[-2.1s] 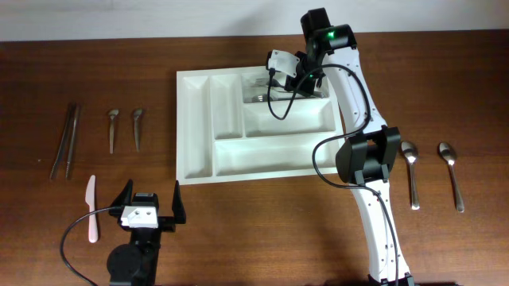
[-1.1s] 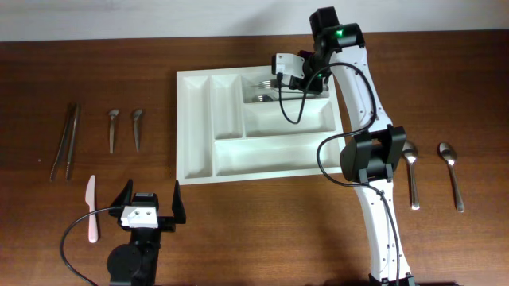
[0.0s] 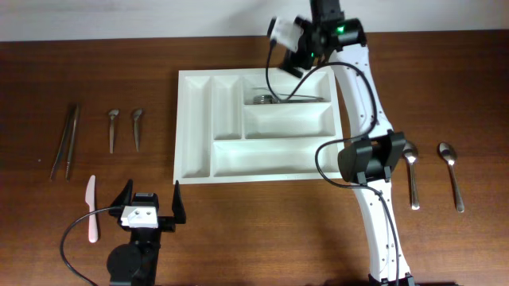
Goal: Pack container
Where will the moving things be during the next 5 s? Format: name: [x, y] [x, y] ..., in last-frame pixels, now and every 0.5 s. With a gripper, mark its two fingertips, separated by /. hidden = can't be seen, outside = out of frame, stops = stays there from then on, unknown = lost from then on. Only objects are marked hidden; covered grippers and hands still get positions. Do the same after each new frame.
right gripper: [293, 75]/[301, 56] [339, 52]/[331, 29] [406, 49]/[406, 16] [420, 105]/[469, 108] [410, 131]/[456, 133] [401, 156]/[442, 158] [398, 171]/[436, 171] [399, 170]/[436, 170] [400, 167]/[437, 167] [398, 170]/[435, 170] [396, 172]/[433, 172]

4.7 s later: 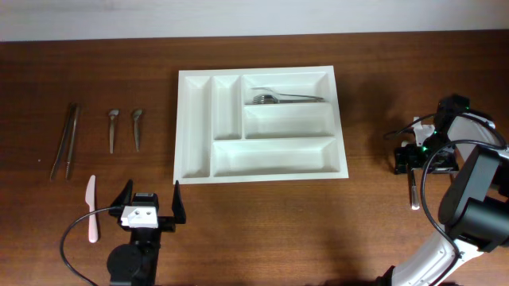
large metal spoon: [411, 172] [411, 172] [411, 172] [411, 172] [413, 172] [412, 157] [376, 136] [319, 118] [285, 112] [286, 127] [286, 130]
right gripper: [396, 172]/[433, 172] [396, 172]/[433, 172] [402, 172]/[425, 172] [407, 172]/[419, 172] [410, 172]/[417, 172] [409, 159]/[416, 158] [377, 140]/[383, 138] [326, 126]/[331, 120] [296, 121]/[299, 113] [296, 131]/[299, 121] [293, 118]/[300, 102]

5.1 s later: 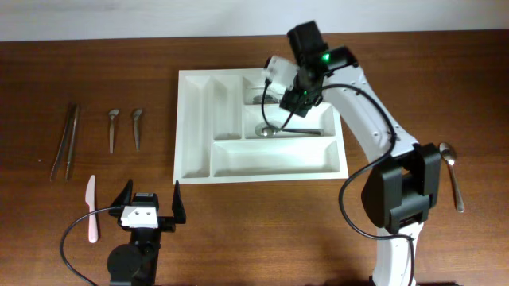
right gripper: [292, 114]/[300, 97] [375, 86]/[394, 73] [405, 111]/[431, 105] [434, 137]/[468, 137] [448, 156]/[486, 158] [440, 164]/[478, 165] [432, 172]/[469, 172] [433, 174]/[469, 174] [436, 174]/[466, 174] [445, 174]/[458, 174] [449, 174]/[456, 173]

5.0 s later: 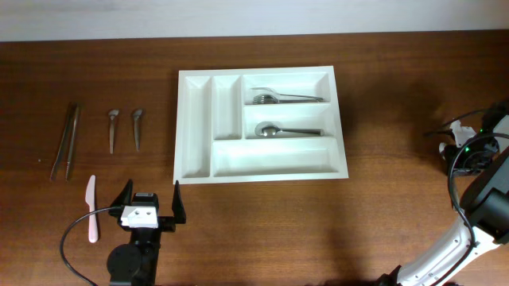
large metal spoon: [452, 174] [433, 157] [391, 122] [325, 112] [286, 113] [288, 128] stops
right gripper: [449, 174]/[456, 173] [429, 155]/[437, 153] [392, 127]/[398, 123] [332, 118]/[335, 112] [297, 118]/[298, 109] [309, 124]/[313, 115] [363, 103]/[382, 100] [418, 82]/[451, 85] [455, 74]/[499, 81] [433, 114]/[474, 121] [428, 132]/[466, 140]

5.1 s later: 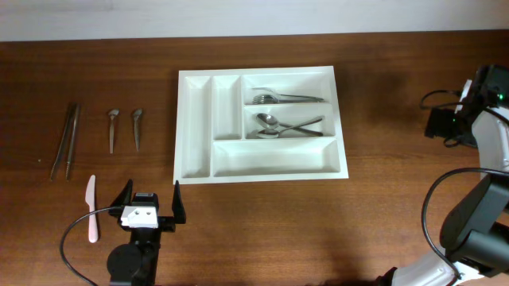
left gripper: [130, 180]/[177, 180] [130, 180]/[177, 180] [130, 180]/[177, 180] [72, 177]/[124, 170] [70, 175]/[118, 173] [82, 156]/[125, 158] [95, 133]/[135, 135] [113, 110]/[150, 115] [115, 114]/[152, 117] [118, 122]/[155, 125] [122, 128]/[158, 130]
right gripper: [427, 135]/[465, 143] [446, 144]/[481, 155] [449, 146]/[484, 157] stops

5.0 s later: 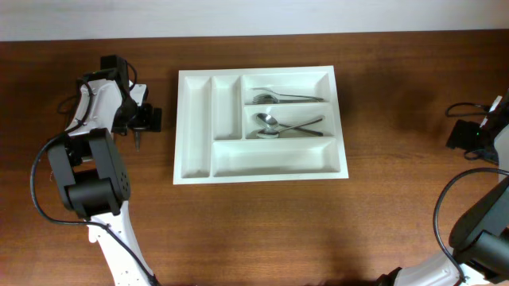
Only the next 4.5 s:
small metal teaspoon: [137, 128] [137, 128] [137, 128] [137, 128] [137, 128] [137, 128] [135, 127] [139, 117] [170, 112] [196, 111]
left gripper: [122, 128]/[158, 130] [127, 128]/[150, 130] [130, 129]/[147, 130] [132, 130]/[144, 131] [133, 130]/[142, 131] [133, 130]/[141, 131] [132, 129]/[139, 129] [136, 120]/[143, 121] [167, 114]/[174, 115] [192, 114]/[200, 114]

